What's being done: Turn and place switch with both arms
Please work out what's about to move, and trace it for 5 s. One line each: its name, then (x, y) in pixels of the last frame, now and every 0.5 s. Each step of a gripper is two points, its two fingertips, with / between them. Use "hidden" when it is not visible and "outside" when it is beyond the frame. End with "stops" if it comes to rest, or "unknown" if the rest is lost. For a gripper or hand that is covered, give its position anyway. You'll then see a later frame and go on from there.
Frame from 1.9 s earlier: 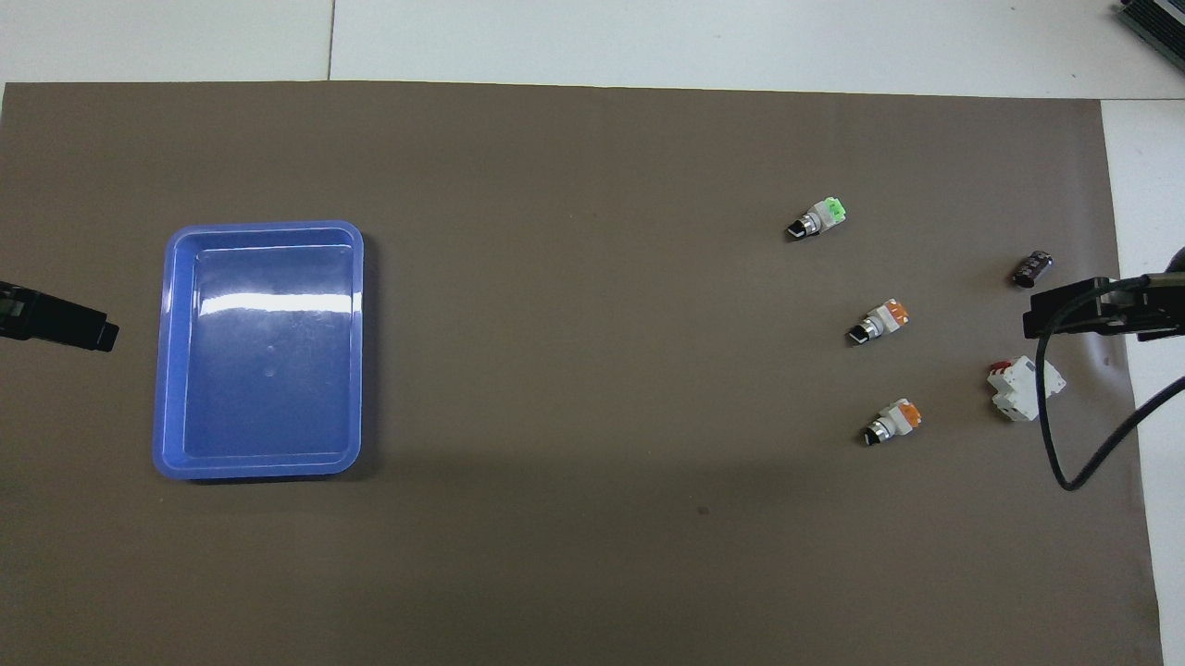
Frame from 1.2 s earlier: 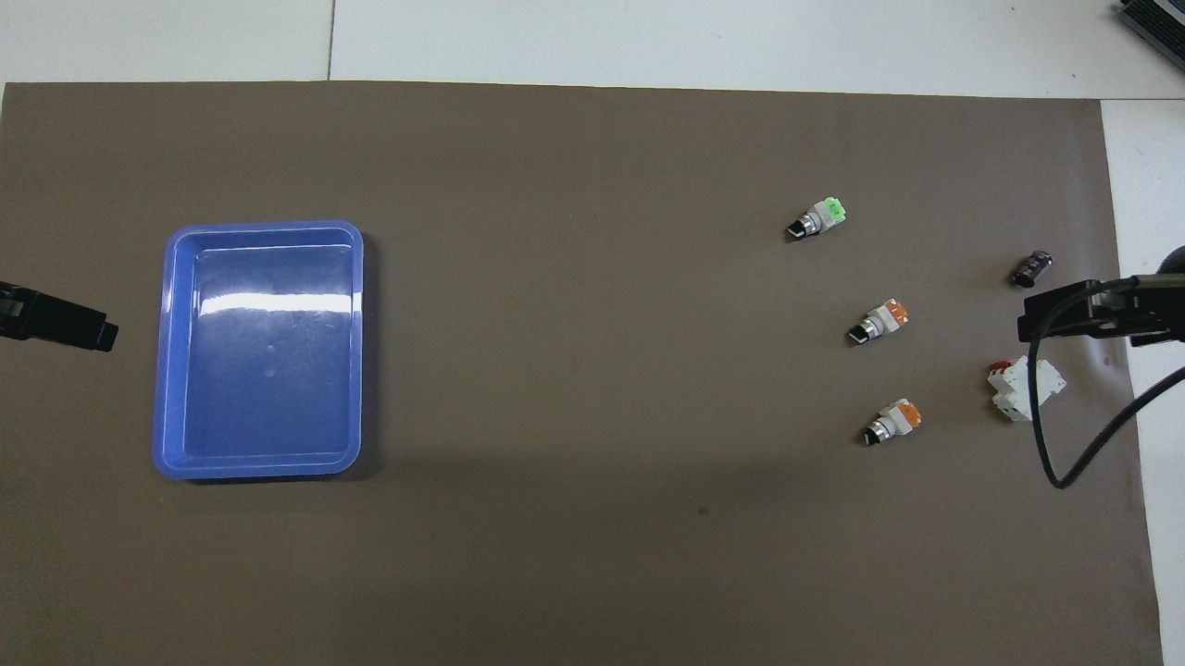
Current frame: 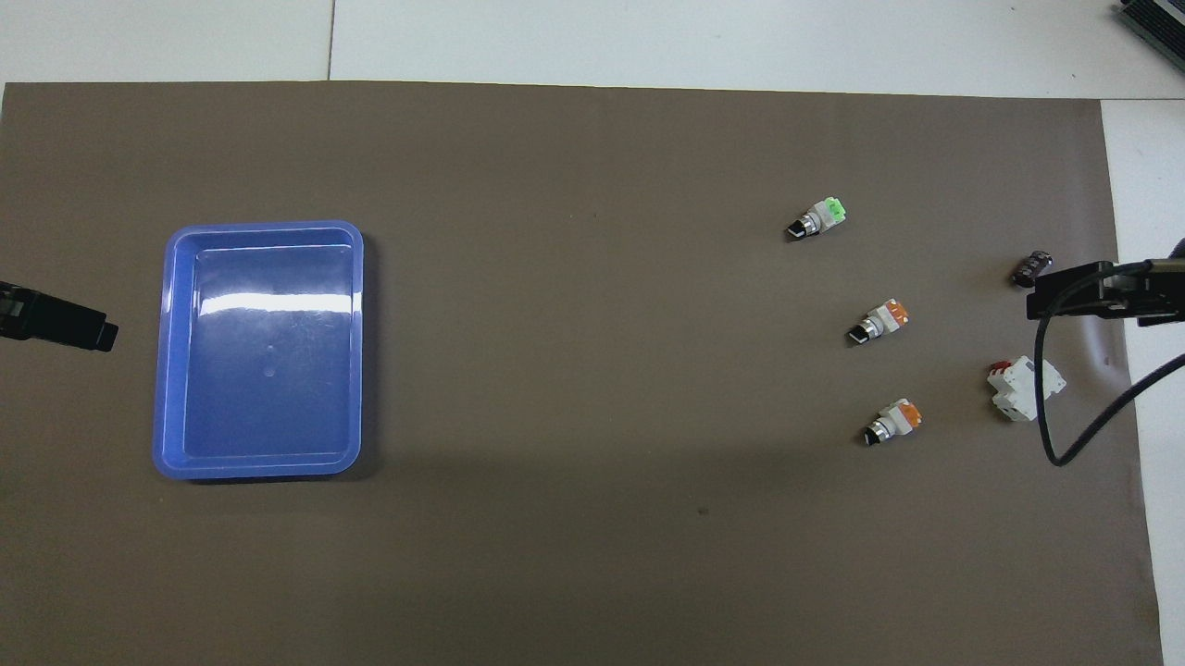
white selector switch with black knob: (892, 422) (892, 422) (892, 422) (892, 422) (892, 422) (892, 422) (892, 422) (893, 426) (886, 430) (844, 408) (726, 367)
robot's right gripper: (1136, 314)/(1032, 308) (1131, 329)/(1028, 305) (1116, 342)/(1019, 302) (1086, 358)/(999, 306) (1006, 393)/(941, 335) (949, 440)/(902, 382) (939, 455)/(898, 398) (918, 458)/(885, 405) (885, 444)/(871, 419) (800, 407)/(793, 376) (671, 376)/(671, 339)

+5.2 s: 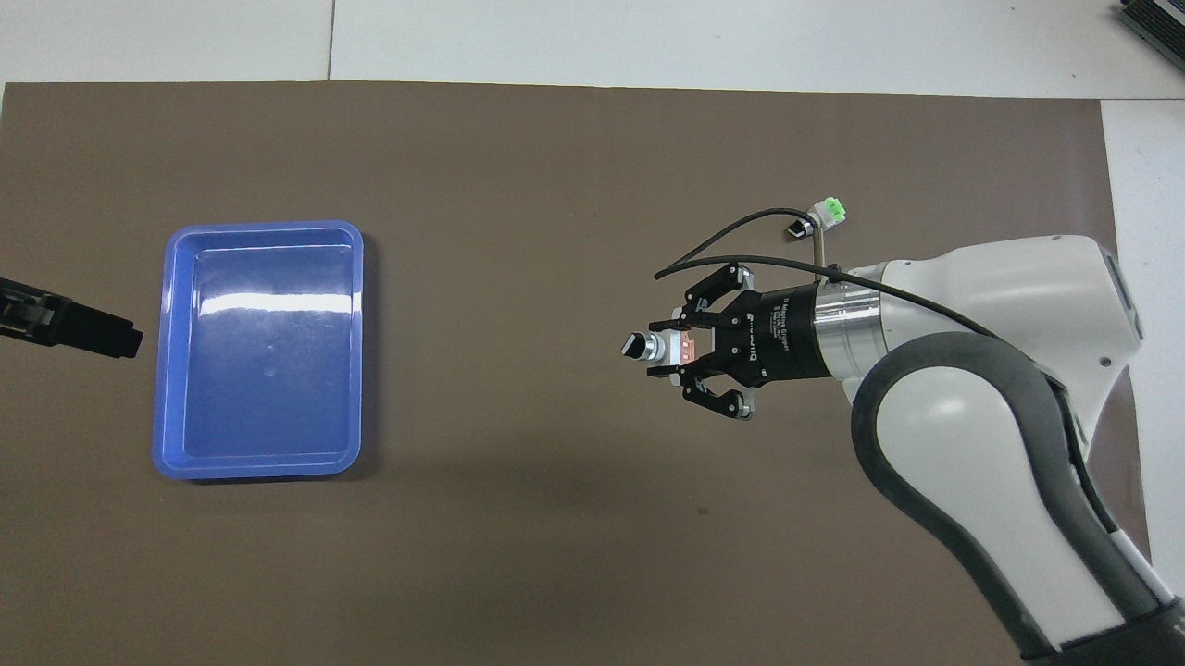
white selector switch with black knob: (661, 346) (555, 349) (486, 352) (471, 355) (461, 359) (461, 359) (462, 359) (463, 359) stops
robot's left gripper: (137, 344)/(33, 317) (234, 356)/(154, 332) (323, 391)/(289, 372) (388, 394)/(359, 367) (433, 405)/(404, 368) (434, 376)/(404, 341) (428, 362)/(413, 344) (432, 357)/(419, 343) (430, 355)/(422, 349) (430, 356)/(422, 354) (434, 361)/(425, 365)
robot's right gripper: (637, 370)/(638, 332) (546, 376)/(549, 331) (470, 379)/(478, 334) (450, 382)/(460, 336) (446, 382)/(456, 337) (447, 382)/(457, 337) (447, 382)/(457, 337) (450, 382)/(460, 337) stops

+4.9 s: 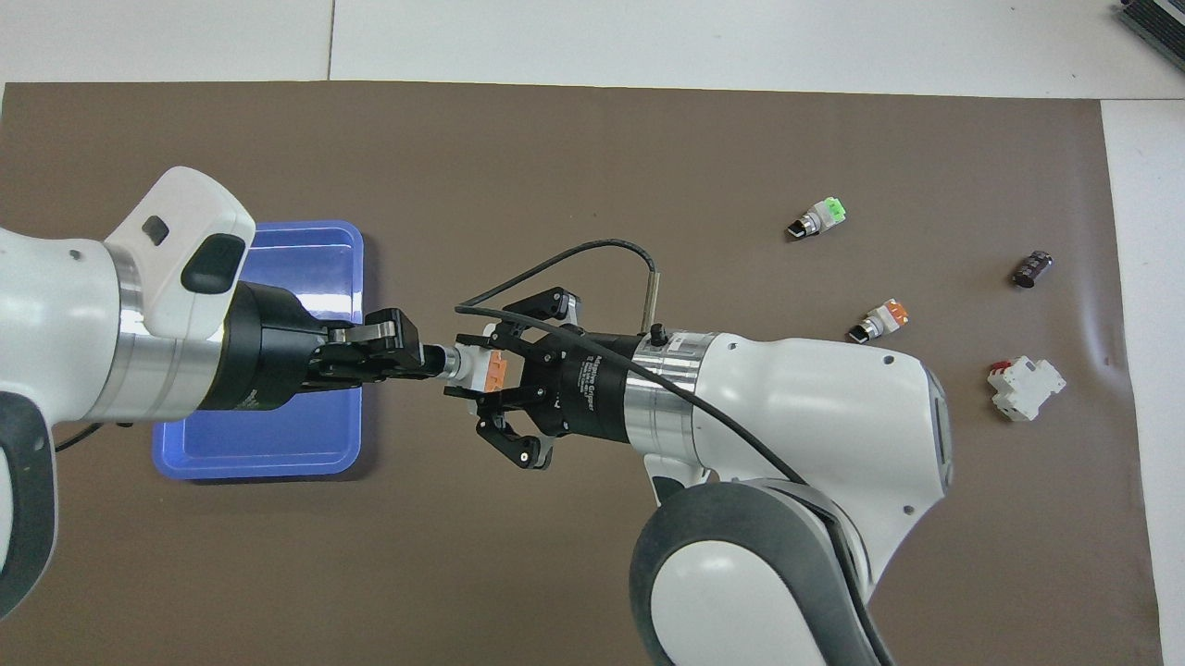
white selector switch with black knob: (465, 366) (471, 373) (476, 370) (481, 361) (481, 359) (479, 356) (457, 353) (388, 369) (322, 388) (310, 391) (328, 377)
robot's left gripper: (432, 360)/(423, 362) (442, 366)/(434, 375) (445, 358)/(441, 370) (448, 346)/(446, 359) (448, 345)/(447, 358) (445, 341)/(445, 353) (417, 328)/(418, 341) (364, 362)/(364, 373) (283, 386)/(283, 395) (278, 385)/(277, 394) (267, 366)/(268, 401)
robot's right gripper: (450, 389)/(460, 345) (459, 399)/(468, 354) (463, 394)/(472, 349) (466, 384)/(476, 339) (467, 383)/(477, 339) (459, 390)/(472, 332) (474, 424)/(488, 318) (547, 402)/(552, 295) (692, 346)/(663, 254) (842, 314)/(778, 257) (1051, 302)/(955, 279)

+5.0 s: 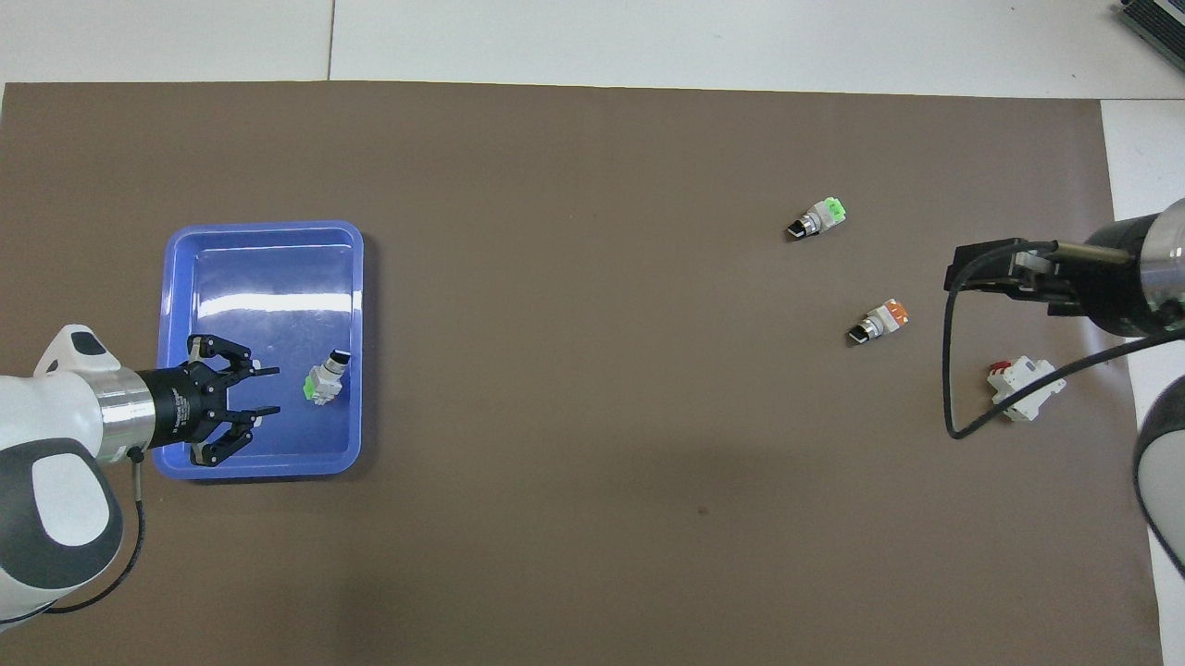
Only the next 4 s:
robot's left gripper: (268, 368)/(269, 401) (226, 296)/(235, 373) (238, 270)/(221, 343) (244, 244)/(193, 289) (206, 222)/(116, 226) (143, 210)/(29, 200) (117, 322)/(2, 316) (93, 349)/outside (72, 353)/outside
robot's right gripper: (1046, 301)/(950, 278) (1108, 299)/(1002, 291) (1106, 300)/(1000, 294) (1091, 317)/(987, 307) (1093, 317)/(990, 306) stops

